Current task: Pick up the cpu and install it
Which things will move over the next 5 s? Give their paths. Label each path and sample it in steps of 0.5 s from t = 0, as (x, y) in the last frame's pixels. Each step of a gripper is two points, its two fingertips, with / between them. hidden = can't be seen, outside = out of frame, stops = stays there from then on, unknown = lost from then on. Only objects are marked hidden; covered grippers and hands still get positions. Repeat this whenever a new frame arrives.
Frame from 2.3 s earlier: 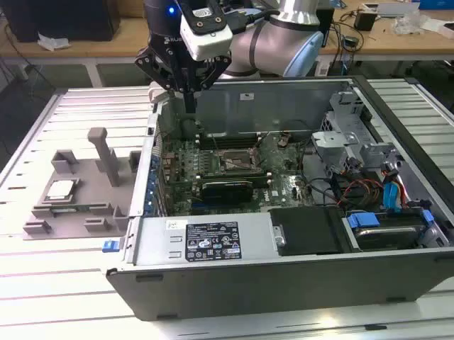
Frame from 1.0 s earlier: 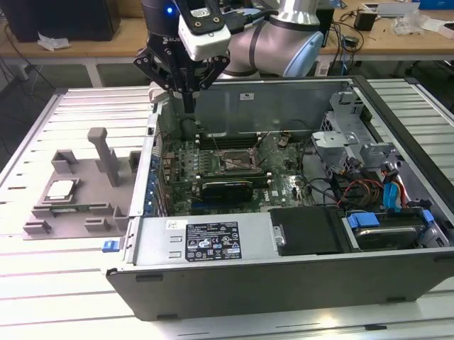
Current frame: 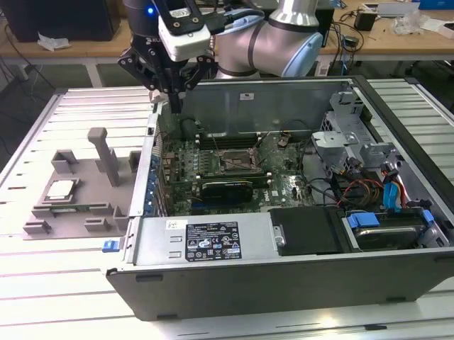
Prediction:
gripper: (177, 111)/(177, 111) (169, 111)/(168, 111) (158, 111)/(158, 111) (150, 111)/(149, 111) (143, 111)/(142, 111) (134, 111)/(134, 111) (125, 111)/(124, 111) (112, 112)/(112, 112) (106, 115)/(106, 115) (102, 122)/(102, 122) (98, 125)/(97, 125)

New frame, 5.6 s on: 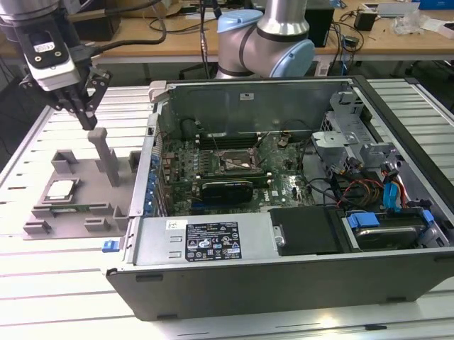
gripper: (86, 126)/(86, 126) (75, 130)/(74, 130) (67, 135)/(67, 135) (64, 141)/(63, 141) (62, 144)/(62, 144) (62, 144)/(62, 144) (62, 144)/(62, 144) (62, 145)/(62, 145) (59, 147)/(58, 147) (52, 152)/(52, 152) (51, 156)/(51, 156)

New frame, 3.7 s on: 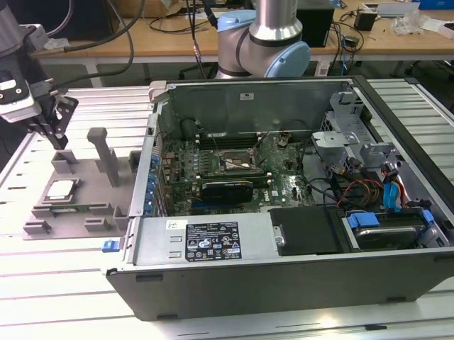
gripper: (61, 145)/(61, 145) (57, 148)/(57, 148) (52, 153)/(51, 153) (51, 157)/(51, 157) (51, 161)/(51, 161) (52, 167)/(52, 167) (53, 172)/(53, 172) (55, 176)/(55, 176) (56, 180)/(55, 180) (57, 183)/(57, 183) (58, 185)/(58, 185)

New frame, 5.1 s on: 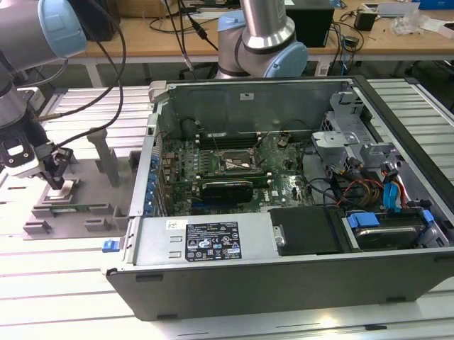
gripper: (58, 185)/(58, 185) (60, 185)/(56, 185) (67, 184)/(48, 185) (71, 183)/(43, 184) (72, 185)/(43, 186) (73, 187)/(45, 188) stops

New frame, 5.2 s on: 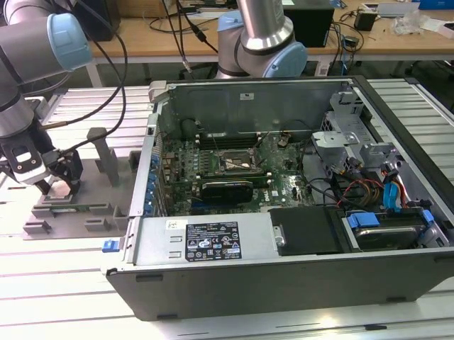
silver square CPU: (60, 189) (60, 189) (60, 189) (60, 189) (60, 189) (60, 189) (57, 186) (53, 180) (48, 172) (42, 165) (33, 150)
gripper: (75, 188)/(47, 190) (75, 188)/(47, 190) (74, 188)/(47, 190) (74, 188)/(47, 189) (72, 188)/(50, 189) (71, 188)/(49, 189) (69, 183)/(47, 185) (66, 178)/(43, 179) (61, 169)/(37, 171) (56, 162)/(32, 163) (51, 153)/(26, 154)

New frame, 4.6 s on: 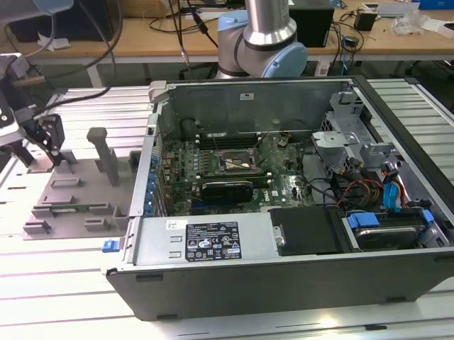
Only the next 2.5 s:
silver square CPU: (41, 163) (30, 147) (20, 132) (10, 116) (4, 99) (0, 89)
gripper: (55, 160)/(31, 161) (49, 150)/(24, 151) (39, 133)/(12, 134) (27, 111)/outside (17, 95)/outside (7, 77)/outside

